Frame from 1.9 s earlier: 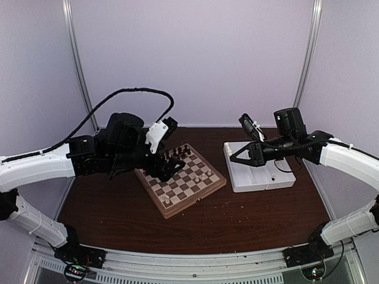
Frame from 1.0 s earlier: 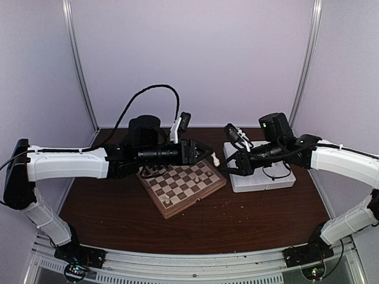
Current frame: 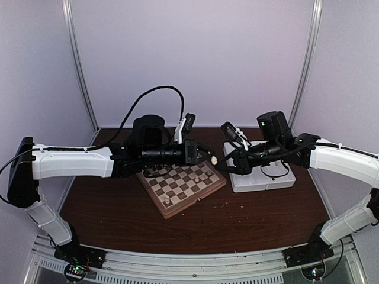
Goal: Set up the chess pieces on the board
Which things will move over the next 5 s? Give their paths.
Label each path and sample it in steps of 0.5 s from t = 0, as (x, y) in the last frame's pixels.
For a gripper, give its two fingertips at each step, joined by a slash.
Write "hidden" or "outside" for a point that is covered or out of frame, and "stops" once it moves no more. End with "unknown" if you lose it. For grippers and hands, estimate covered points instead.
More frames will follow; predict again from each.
tall white chess piece: (214, 159) (209, 157) (206, 155) hidden hidden hidden hidden hidden hidden hidden hidden
robot's left gripper: (212, 153)/(214, 153) (208, 153)/(209, 153) (209, 159)/(211, 160) (216, 173)/(218, 175) (217, 173)/(219, 175) (218, 172)/(220, 174) (217, 173)/(219, 174) (217, 173)/(219, 175) (216, 172)/(220, 175) (218, 171)/(220, 173) (215, 172)/(221, 176)
robot's right gripper: (215, 168)/(216, 167) (218, 169)/(219, 168) (250, 157)/(252, 156) (264, 156)/(266, 155) stops

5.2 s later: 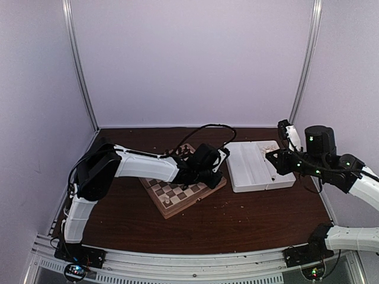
robot's left gripper: (215, 172)/(220, 177) (216, 173)/(219, 175) (216, 174)/(218, 175) (216, 173)/(218, 175) (216, 173)/(218, 175) (215, 173)/(217, 175) (214, 173)/(217, 175) (211, 175)/(216, 179) (211, 168)/(217, 173) (198, 165)/(205, 170) (162, 186)/(174, 195)
robot's right gripper: (267, 155)/(269, 155) (267, 155)/(269, 155) (267, 155)/(269, 155) (267, 156)/(269, 156) (266, 156)/(268, 155) (265, 156)/(267, 155) (265, 156)/(267, 155) (265, 156)/(267, 155) (264, 156)/(266, 155) (260, 160)/(262, 160) (257, 161)/(258, 160)

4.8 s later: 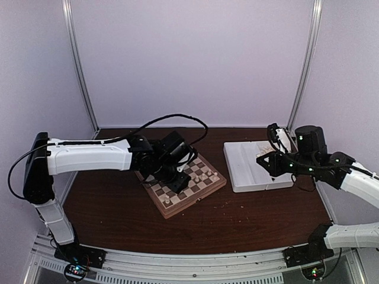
white chess piece: (167, 200) (167, 200) hidden hidden (178, 193) hidden hidden (207, 180) hidden (207, 180) (207, 180)
robot's left gripper: (175, 177)/(186, 186) (158, 188)/(170, 197) (162, 195)/(171, 202) (165, 198)/(168, 201) (170, 194)/(173, 196) (194, 182)/(196, 184) (204, 177)/(206, 179) stops

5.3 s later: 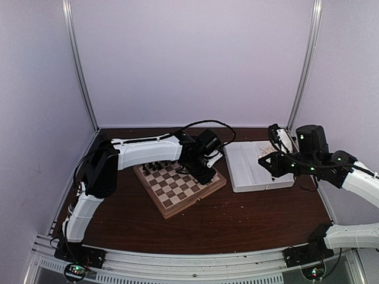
robot's left gripper: (205, 178)/(209, 182) (204, 178)/(209, 182) (207, 167)/(212, 171) (206, 173)/(210, 176) (206, 165)/(209, 175) (209, 171)/(209, 185) (214, 172)/(213, 186) (214, 174)/(213, 186) (214, 179)/(213, 184) (214, 179)/(214, 183) (210, 171)/(211, 174)
robot's right gripper: (259, 161)/(261, 161) (259, 161)/(261, 161) (259, 161)/(261, 161) (255, 163)/(257, 162) (236, 174)/(236, 173) (220, 174)/(220, 174) (215, 181)/(216, 180) (214, 183)/(215, 183) (214, 186)/(214, 185) (212, 184)/(215, 183) (212, 174)/(217, 174)

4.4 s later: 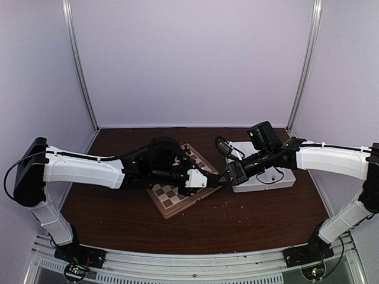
robot's left gripper: (214, 179)/(213, 183) (211, 171)/(212, 175) (210, 165)/(212, 168) (211, 164)/(213, 167) (211, 165)/(213, 168) (211, 164)/(213, 167) (204, 164)/(210, 178) (159, 159)/(171, 168) (137, 156)/(152, 163) (122, 157)/(145, 165) (120, 158)/(142, 166)
robot's right gripper: (212, 184)/(215, 183) (211, 174)/(216, 174) (216, 165)/(220, 168) (216, 159)/(219, 162) (213, 163)/(215, 165) (214, 167)/(215, 168) (215, 168)/(216, 168) (208, 165)/(210, 164) (187, 186)/(189, 185) (187, 185)/(189, 184) (191, 184)/(193, 183)

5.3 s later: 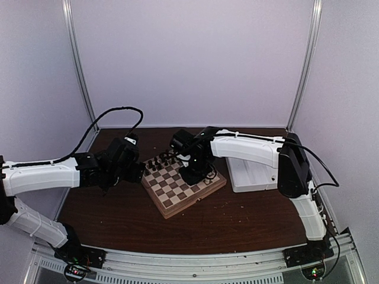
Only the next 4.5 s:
robot's left gripper: (119, 159)/(141, 166) (118, 159)/(141, 167) (118, 159)/(141, 167) (119, 159)/(140, 167) (119, 159)/(141, 167) (119, 159)/(141, 167) (119, 159)/(141, 167) (119, 159)/(141, 167) (122, 160)/(144, 169) (132, 163)/(154, 173)
robot's right gripper: (192, 182)/(194, 181) (192, 183)/(194, 181) (192, 183)/(195, 181) (191, 181)/(194, 180) (191, 181)/(194, 179) (191, 179)/(193, 177) (191, 180)/(193, 178) (189, 180)/(194, 178) (197, 164)/(203, 161) (267, 144)/(273, 144)

